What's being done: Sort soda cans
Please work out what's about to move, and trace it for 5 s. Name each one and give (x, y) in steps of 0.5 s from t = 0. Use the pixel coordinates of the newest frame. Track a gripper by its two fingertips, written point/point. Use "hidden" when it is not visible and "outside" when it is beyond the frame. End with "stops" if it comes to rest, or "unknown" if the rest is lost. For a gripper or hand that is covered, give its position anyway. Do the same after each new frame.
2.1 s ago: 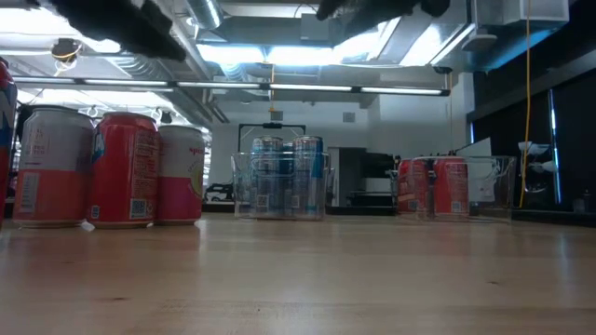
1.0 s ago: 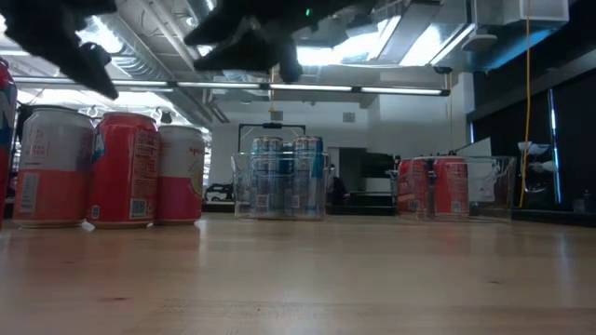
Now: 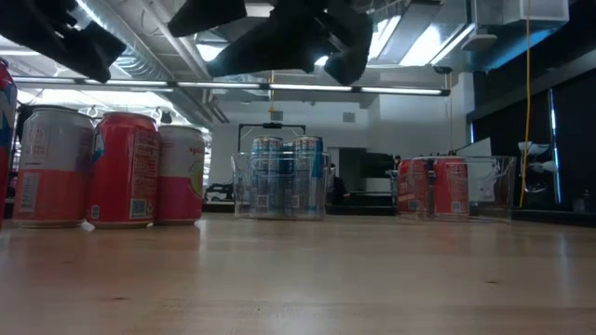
red soda can: (123, 170) (123, 170) (123, 170) (123, 170) (123, 170) (127, 165) (147, 140) (167, 115) (214, 135) (258, 167) (258, 167)
robot's left gripper: (107, 77)/(64, 55) (57, 30)/outside (113, 20)/outside (162, 58)/(114, 32) (141, 112)/(131, 98) (138, 144)/(135, 137) (136, 150)/(130, 144) (153, 111)/(141, 92) (232, 119)/(225, 102) (263, 150)/(256, 140) (227, 88)/(215, 72)
robot's right gripper: (210, 69)/(175, 32) (207, 70)/(173, 30) (232, 97)/(193, 59) (268, 141)/(228, 108) (320, 207)/(283, 179) (319, 206)/(282, 177) (319, 206)/(282, 177) (362, 189)/(321, 165) (427, 159)/(386, 141) (449, 177)/(407, 160) (443, 167)/(400, 151)

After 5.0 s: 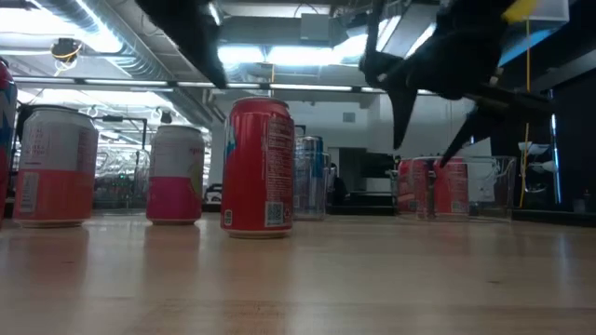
red soda can: (258, 167) (258, 167) (258, 167) (258, 167) (258, 167) (258, 167) (258, 167) (261, 167) (288, 149) (346, 101) (394, 72)
robot's left gripper: (227, 88)/(215, 72) (160, 31)/(141, 1) (151, 26)/outside (151, 26)/outside (138, 37)/(117, 7) stops
robot's right gripper: (443, 167)/(400, 151) (378, 139)/(344, 117) (313, 80)/(274, 42) (281, 38)/(245, 3) (284, 31)/(242, 25) (280, 103)/(237, 96) (274, 134)/(230, 126) (265, 135)/(230, 127) (282, 133)/(245, 123) (342, 71)/(310, 63) (395, 55)/(371, 46)

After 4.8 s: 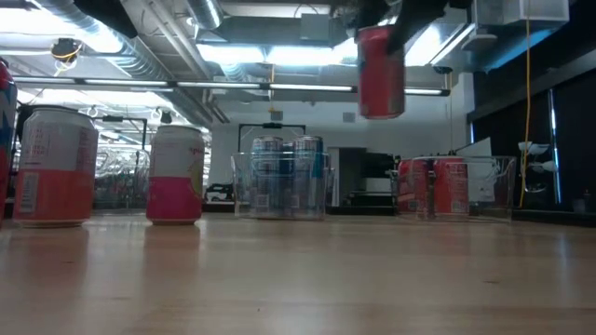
red soda can: (381, 73) (412, 98) (423, 144) (426, 177) (430, 187) stops
robot's left gripper: (138, 35)/(114, 5) (138, 35)/(114, 5) (138, 35)/(114, 5) (138, 35)/(114, 5) (138, 35)/(114, 5) (138, 35)/(114, 5) (136, 40)/(111, 11) (111, 45)/(68, 5) (110, 44)/(66, 4) (112, 39)/outside (112, 39)/outside
robot's right gripper: (382, 54)/(355, 46) (416, 84)/(396, 75) (420, 130)/(406, 120) (421, 166)/(410, 156) (423, 174)/(410, 157) (411, 139)/(393, 127) (364, 59)/(341, 41) (301, 10)/outside outside outside outside

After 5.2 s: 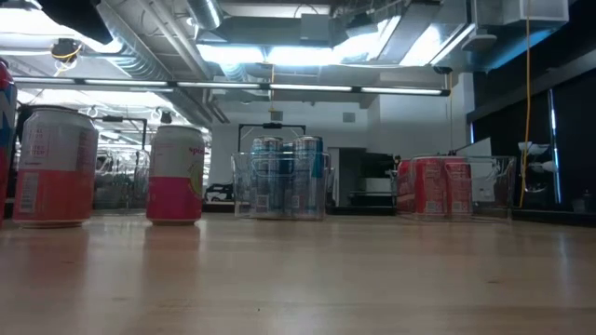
red soda can: hidden hidden hidden hidden hidden (5, 116) (71, 74) (200, 17) (351, 4) (433, 13) (439, 63)
robot's right gripper: outside outside outside outside outside outside outside outside outside outside (428, 54)/(415, 41)

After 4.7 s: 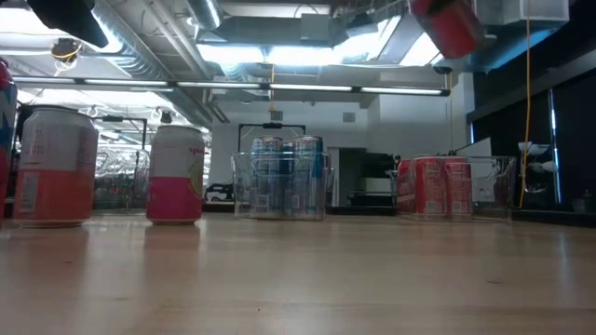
red soda can: (447, 20) (433, 91) (421, 143) (417, 164) (414, 171) (408, 173) (411, 171) (422, 166) (430, 165) (441, 173) (441, 178)
clear plastic bin: (454, 188) (454, 188) (454, 188) (451, 188) (445, 188) (440, 188) (442, 188) (451, 189) (456, 189) stops
robot's right gripper: (427, 9)/outside (413, 83)/(404, 71) (397, 136)/(392, 125) (398, 149)/(394, 138) (394, 156)/(392, 144) (389, 159)/(387, 147) (388, 159)/(387, 147) (399, 145)/(397, 134) (410, 148)/(405, 137) (426, 160)/(418, 148) (425, 166)/(422, 157)

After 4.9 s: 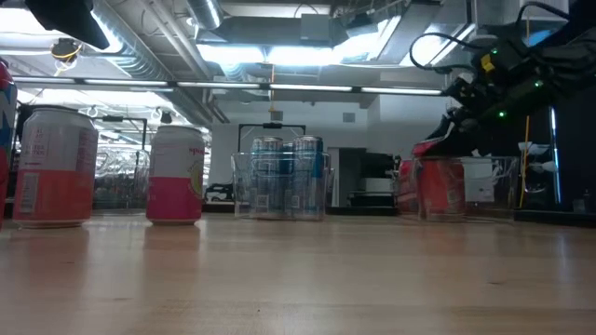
red soda can: (3, 144) (3, 144) (3, 144) (3, 144) (3, 144) (3, 144) (3, 144) (3, 144) (4, 145) (8, 144) (99, 75)
robot's left gripper: (109, 44)/outside (112, 45)/outside (111, 45)/outside (112, 45)/outside outside (74, 41)/outside (28, 52)/outside (10, 59)/outside outside (22, 124)/outside (109, 73)/(74, 27)
robot's right gripper: (424, 164)/(420, 155) (423, 164)/(425, 156) (423, 165)/(424, 154) (408, 104)/(405, 97) (404, 53)/(389, 42) (440, 68)/(400, 36) (460, 117)/(408, 65) (457, 140)/(403, 84) (456, 139)/(403, 83) (460, 141)/(404, 85) (535, 141)/(446, 77)

